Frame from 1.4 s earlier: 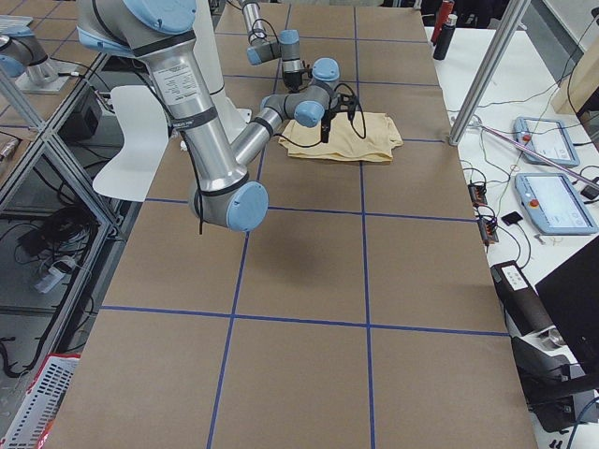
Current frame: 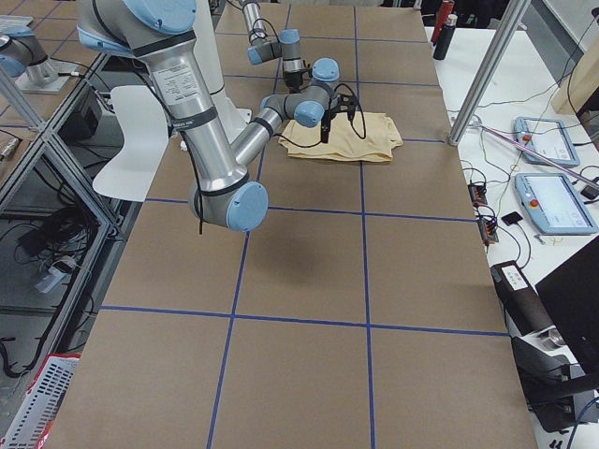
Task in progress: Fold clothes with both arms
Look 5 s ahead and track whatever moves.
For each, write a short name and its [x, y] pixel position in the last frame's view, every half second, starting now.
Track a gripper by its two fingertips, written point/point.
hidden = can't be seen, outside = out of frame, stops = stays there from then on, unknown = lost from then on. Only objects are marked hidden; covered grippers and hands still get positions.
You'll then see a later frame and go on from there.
robot's right gripper: [328, 123]/[325, 142] [328, 123]/[325, 142] [328, 123]/[325, 142] [323, 123]/[320, 142] [310, 128]/[305, 146] [308, 128]/[302, 146] [309, 127]/[304, 144] stops

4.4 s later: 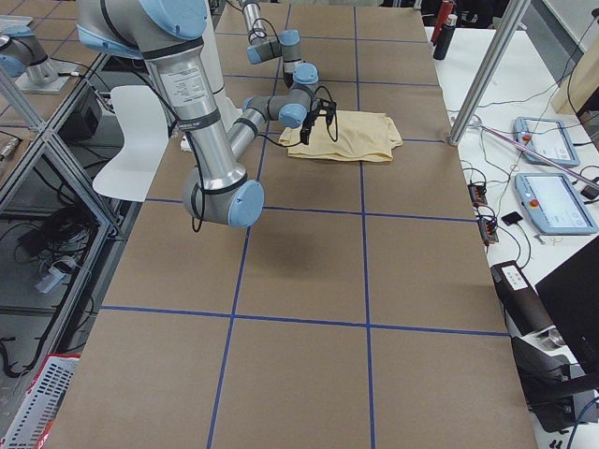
robot's right gripper: [312, 126]/[306, 144] [312, 126]/[307, 144] [313, 127]/[307, 144] [312, 127]/[307, 145] [309, 130]/[303, 147] [303, 133]/[294, 149] [297, 137]/[284, 150] [296, 139]/[283, 151] [297, 142]/[285, 153] stops

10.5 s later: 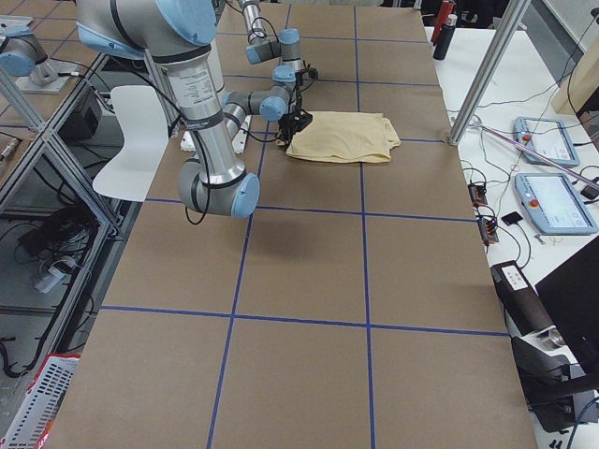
pale yellow shirt: [339, 137] [326, 135] [316, 133] [317, 133] [324, 133] [330, 133] [333, 132] [336, 132] stops
robot's left gripper: [298, 117]/[298, 117] [281, 115]/[281, 115] [268, 112]/[268, 112] [271, 102]/[271, 102] [294, 96]/[294, 96] [324, 93]/[324, 93] [340, 97]/[340, 97] [344, 99]/[344, 99] [346, 100]/[346, 100] [349, 104]/[349, 104] [348, 103]/[350, 105]
robot's right gripper: [289, 146]/[288, 146] [282, 141]/[282, 142] [266, 134]/[265, 134] [275, 132]/[274, 133] [295, 127]/[295, 127] [320, 127]/[320, 127] [342, 129]/[342, 130] [350, 130]/[350, 130] [355, 130]/[355, 131] [358, 132]/[358, 132] [360, 131]/[358, 134]

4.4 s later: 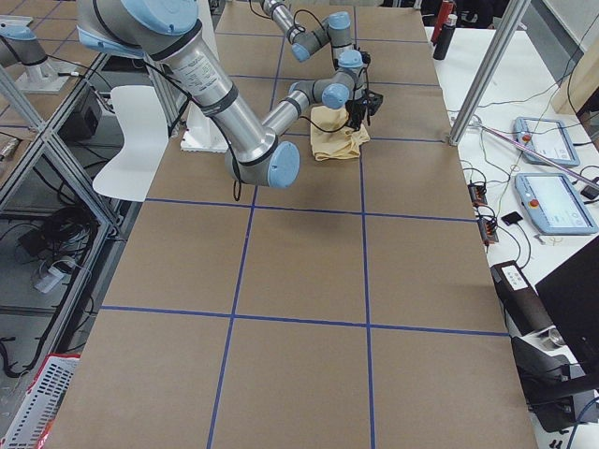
robot's left gripper: [348, 104]/[349, 104] [348, 104]/[350, 105] [350, 94]/[358, 98] [353, 81]/[360, 85] [351, 75]/[357, 79] stops
robot's right gripper: [358, 131]/[357, 132] [360, 132]/[358, 134] [367, 122]/[360, 134] [351, 112]/[344, 128] [334, 118]/[332, 133] [342, 122]/[343, 135] [361, 118]/[362, 132] [374, 118]/[375, 131] [375, 120]/[377, 134] [371, 136]/[373, 149] [372, 133]/[374, 148]

